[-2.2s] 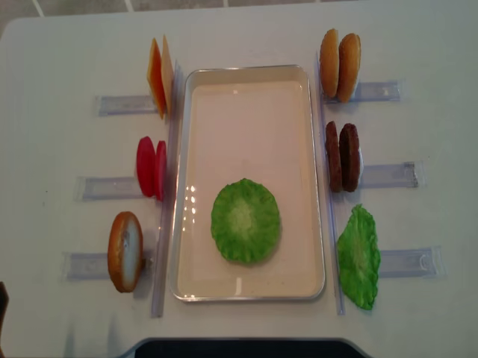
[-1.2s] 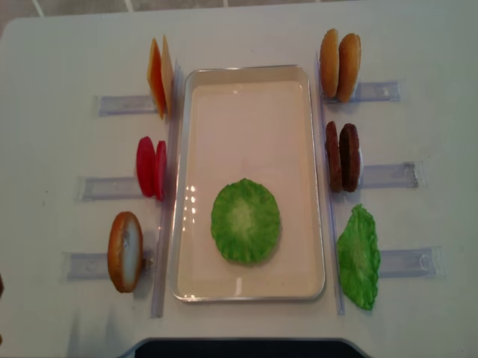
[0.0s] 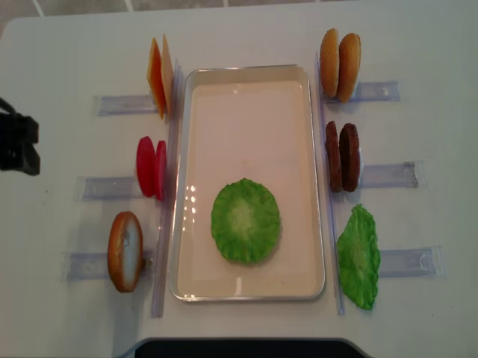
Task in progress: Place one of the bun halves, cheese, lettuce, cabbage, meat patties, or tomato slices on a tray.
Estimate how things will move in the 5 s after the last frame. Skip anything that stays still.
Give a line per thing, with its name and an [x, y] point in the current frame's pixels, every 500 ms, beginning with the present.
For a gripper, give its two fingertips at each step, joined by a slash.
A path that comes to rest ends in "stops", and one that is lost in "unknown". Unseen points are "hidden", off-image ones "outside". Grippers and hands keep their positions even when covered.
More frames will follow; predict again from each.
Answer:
black robot gripper: [0, 182]/[37, 175] [4, 162]/[43, 154] [17, 144]/[57, 136] [58, 134]/[96, 126] [105, 126]/[142, 120] [158, 127]/[194, 125] [154, 138]/[190, 135] [149, 154]/[184, 152] [146, 151]/[181, 150] [145, 150]/[181, 149] [141, 166]/[177, 167]

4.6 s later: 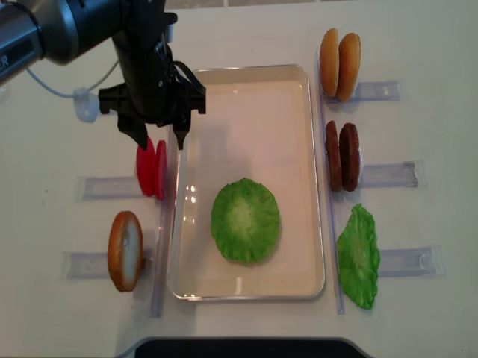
red tomato slice: [161, 170] [161, 170] [161, 170] [161, 170] [160, 170] [159, 167] [172, 164] [211, 170] [228, 184] [239, 200] [251, 216]
black robot gripper: [145, 150]/[181, 149] [141, 167]/[177, 168] [142, 170]/[177, 173] [143, 167]/[175, 170] [151, 163]/[169, 165] [155, 157]/[162, 158] [167, 151]/[173, 151] [203, 157]/[209, 155] [220, 172]/[225, 170] [231, 190]/[236, 187] [242, 207]/[247, 204]

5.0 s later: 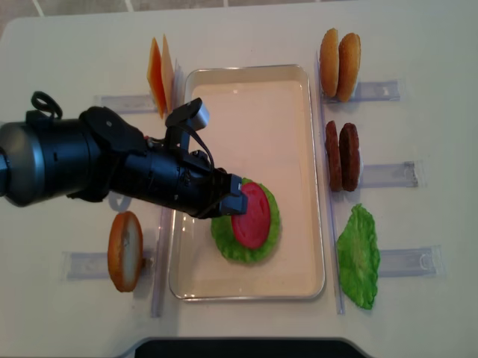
red tomato slice: [251, 216] [249, 217] [244, 222] stops
black robot gripper: [242, 207]/[247, 204] [239, 211]/[250, 207] [228, 194]/[241, 187] [200, 152]/[216, 145] [121, 144]/[153, 143] [22, 159]/[74, 166] [22, 227]/[68, 223] [16, 278]/[58, 268] [8, 291]/[38, 280] [0, 295]/[17, 284] outside

